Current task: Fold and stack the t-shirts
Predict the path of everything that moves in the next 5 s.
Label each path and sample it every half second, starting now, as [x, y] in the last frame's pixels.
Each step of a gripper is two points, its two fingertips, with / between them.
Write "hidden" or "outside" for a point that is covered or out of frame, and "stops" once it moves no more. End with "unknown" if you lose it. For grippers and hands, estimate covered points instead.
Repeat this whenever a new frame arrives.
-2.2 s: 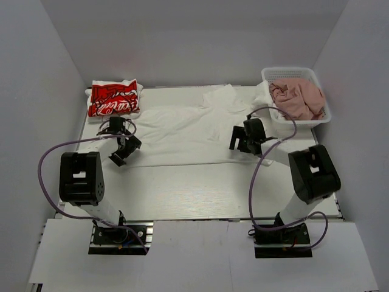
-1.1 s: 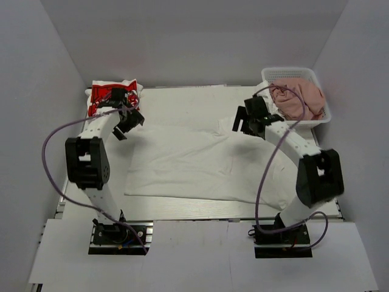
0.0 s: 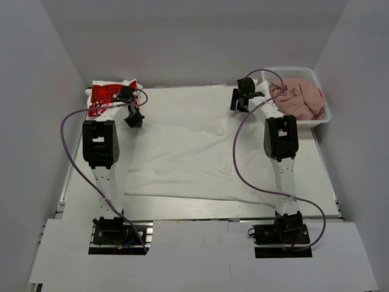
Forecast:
white t-shirt with black print: [209, 161] [209, 162] [208, 166] [206, 176] [207, 176] [206, 175] [203, 163] [202, 150] [202, 151] [200, 153] [202, 149]
robot's left gripper: [140, 126]/[140, 126] [136, 130]/[136, 130] [131, 136]/[131, 136] [124, 157]/[124, 156] [118, 168]/[132, 153] [138, 164]/[154, 152] [148, 177]/[165, 167] [159, 187]/[180, 181] [162, 198]/[183, 200] [195, 197]/[216, 201] [192, 189]/[214, 193]
robot's right gripper: [236, 108]/[252, 110] [242, 112]/[242, 112] [253, 123]/[253, 123] [272, 161]/[273, 161] [263, 165]/[281, 174] [235, 167]/[252, 172] [216, 126]/[232, 130] [216, 119]/[233, 120] [219, 131]/[235, 132] [200, 108]/[214, 109] [209, 103]/[224, 103]

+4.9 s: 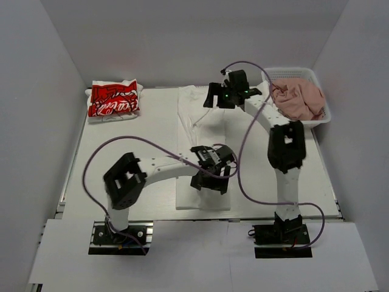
white t-shirt with black print: [202, 149] [202, 149] [202, 148] [203, 148] [203, 145] [202, 131] [202, 124] [202, 122] [202, 122] [202, 122] [203, 126]
robot's left gripper: [200, 189]/[221, 193] [160, 209]/[182, 209] [174, 205]/[191, 205] [184, 205]/[185, 205] [185, 194]/[186, 194] [183, 153]/[183, 153] [182, 126]/[182, 126] [174, 117]/[189, 114] [162, 147]/[181, 143] [170, 155]/[182, 152] [180, 152]/[180, 152]
robot's right gripper: [205, 104]/[219, 105] [224, 156]/[238, 157] [228, 203]/[241, 204] [224, 207]/[230, 207] [227, 193]/[227, 193] [222, 151]/[222, 151] [219, 125]/[219, 125] [212, 114]/[228, 118] [219, 141]/[234, 144] [216, 149]/[227, 153] [222, 153]/[222, 153]

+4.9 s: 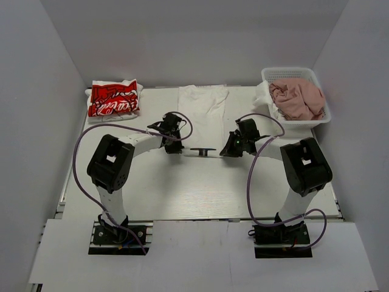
white t-shirt with black print: [202, 122] [204, 141] [204, 143] [204, 141] [204, 136] [203, 135] [203, 135] [203, 134] [192, 125] [170, 110] [148, 94]
robot's left gripper: [181, 152]/[181, 152] [179, 170]/[179, 170] [183, 152]/[183, 152] [183, 125]/[183, 125] [183, 113]/[183, 113] [174, 118]/[192, 113] [170, 133]/[188, 130] [186, 134]/[186, 134] [169, 124]/[170, 124] [137, 96]/[139, 96] [125, 73]/[126, 73]
robot's right gripper: [221, 153]/[221, 153] [228, 166]/[228, 166] [231, 158]/[231, 158] [232, 134]/[232, 134] [230, 117]/[230, 117] [219, 112]/[234, 118] [218, 127]/[233, 133] [219, 125]/[234, 129] [226, 129]/[242, 133] [232, 137]/[248, 139] [233, 137]/[251, 139]

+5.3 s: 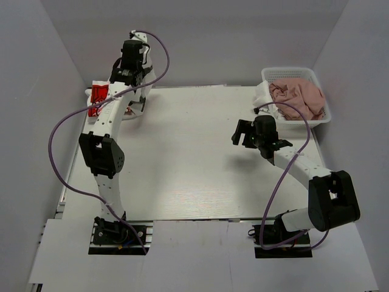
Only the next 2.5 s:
white t-shirt with black print: [137, 86] [126, 89] [121, 91] [115, 93] [112, 94] [111, 94]
robot's left gripper: [124, 67]/[125, 67] [107, 76]/[108, 76] [93, 80]/[94, 80] [76, 90]/[94, 83] [108, 102]/[127, 92] [136, 154]/[152, 147]
robot's right gripper: [233, 137]/[250, 139] [231, 131]/[248, 133] [229, 129]/[246, 131] [227, 130]/[244, 132] [232, 131]/[249, 133] [239, 160]/[255, 162]

